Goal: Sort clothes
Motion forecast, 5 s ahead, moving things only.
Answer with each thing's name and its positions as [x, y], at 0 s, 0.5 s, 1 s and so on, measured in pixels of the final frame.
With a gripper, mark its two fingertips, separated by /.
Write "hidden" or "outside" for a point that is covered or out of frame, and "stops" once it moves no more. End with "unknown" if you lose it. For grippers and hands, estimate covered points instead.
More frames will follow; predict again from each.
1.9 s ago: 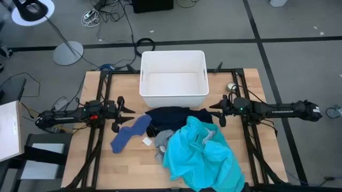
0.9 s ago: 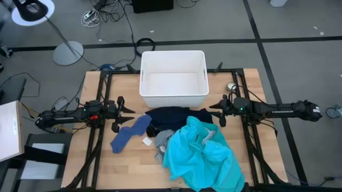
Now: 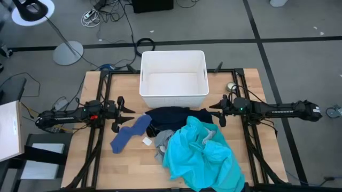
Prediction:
dark navy garment: [176, 118] [176, 118] [176, 118] [176, 118] [176, 118] [176, 118] [176, 118] [176, 118] [176, 118] [176, 117] [173, 111]
robot's right gripper: [208, 112]/[209, 107] [208, 112]/[209, 107] [208, 112]/[209, 107] [208, 112]/[209, 107] [208, 111]/[209, 106] [208, 106]/[208, 102] [199, 108]/[198, 103] [170, 119]/[170, 113] [166, 126]/[165, 118] [167, 119]/[167, 118] [165, 102]/[165, 102]

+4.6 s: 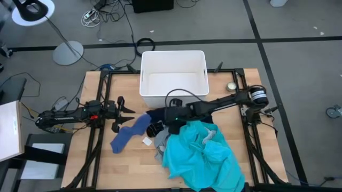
dark navy garment: [176, 117] [171, 107] [165, 84] [179, 71] [178, 85] stops
robot's left gripper: [135, 113]/[134, 118] [135, 113]/[134, 118] [135, 113]/[134, 118] [135, 113]/[134, 118] [135, 113]/[134, 118] [134, 108]/[133, 113] [130, 106]/[131, 111] [126, 124]/[128, 128] [125, 131]/[127, 134] [128, 132]/[128, 132] [130, 127]/[130, 128]
robot's right gripper: [167, 117]/[167, 117] [163, 96]/[163, 96] [167, 46]/[167, 46] [176, 54]/[177, 54] [180, 70]/[182, 68] [189, 78]/[191, 74] [210, 84]/[213, 79] [212, 101]/[215, 98] [202, 114]/[204, 110] [206, 117]/[209, 113] [205, 125]/[206, 121]

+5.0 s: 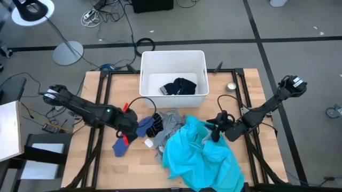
blue sock: [125, 141] [125, 141] [123, 141] [143, 103] [161, 65] [164, 80] [164, 89] stops
blue sock: [142, 126] [142, 126] [142, 126] [142, 126] [142, 126] [142, 126] [142, 126] [142, 126] [142, 126] [143, 127] [151, 123]
robot's left gripper: [130, 127]/[130, 128] [125, 131]/[128, 135] [125, 134]/[125, 135] [142, 114]/[142, 114] [158, 59]/[159, 60] [153, 57]/[158, 62] [141, 80]/[145, 86] [144, 108]/[147, 114] [138, 117]/[141, 122] [139, 122]/[141, 127] [151, 131]/[151, 131]

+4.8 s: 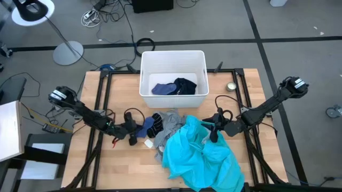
blue sock: [144, 127] [163, 117] [170, 77] [159, 80] [156, 83] [156, 83] [156, 83] [156, 83] [156, 83] hidden hidden
turquoise garment: [203, 156] [203, 156] [203, 156] [203, 156] [203, 156] [203, 156] [200, 157] [187, 141] [173, 117] [162, 74] [171, 64]
robot's left gripper: [144, 127]/[144, 128] [161, 123]/[161, 123] [168, 74]/[168, 74] [160, 65]/[163, 69] [157, 83]/[159, 88] [147, 106]/[149, 110] [148, 113]/[150, 117] stops
robot's right gripper: [201, 124]/[202, 120] [201, 124]/[202, 120] [201, 124]/[202, 120] [201, 124]/[202, 120] [200, 126]/[201, 121] [192, 128]/[195, 119] [181, 129]/[181, 128] [174, 115]/[174, 115] [160, 80]/[160, 80] [175, 6]/[175, 6] [178, 7]/[178, 7]

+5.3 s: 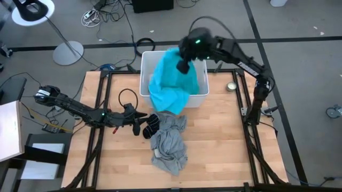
turquoise garment: [173, 83] [174, 92] [173, 92] [172, 89] [172, 89] [171, 86] [168, 81] [170, 78] stops
robot's right gripper: [177, 54]/[177, 54] [174, 80]/[174, 79] [177, 87]/[179, 83] [177, 73]/[181, 66] [170, 100]/[170, 91] [166, 94]/[166, 93] [162, 63]/[162, 63] [172, 79]/[172, 78] [177, 77]/[180, 71] [195, 89]/[197, 81] [199, 119]/[201, 110]

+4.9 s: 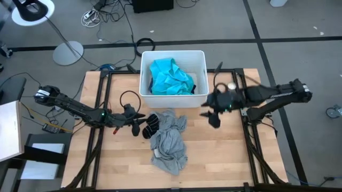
black striped sock: [152, 124] [152, 124] [154, 124] [164, 117] [175, 84] [170, 77] [170, 86] [167, 89] stops
robot's left gripper: [145, 116]/[147, 119] [148, 116]/[149, 120] [154, 121]/[154, 122] [164, 113]/[164, 113] [170, 77]/[170, 77] [161, 70]/[162, 73] [157, 82]/[159, 87] [151, 103]/[153, 107] [148, 118]/[150, 122] [146, 128]/[147, 131] [151, 130]/[151, 130]
robot's right gripper: [200, 115]/[202, 107] [196, 127]/[199, 120] [196, 127]/[198, 120] stops

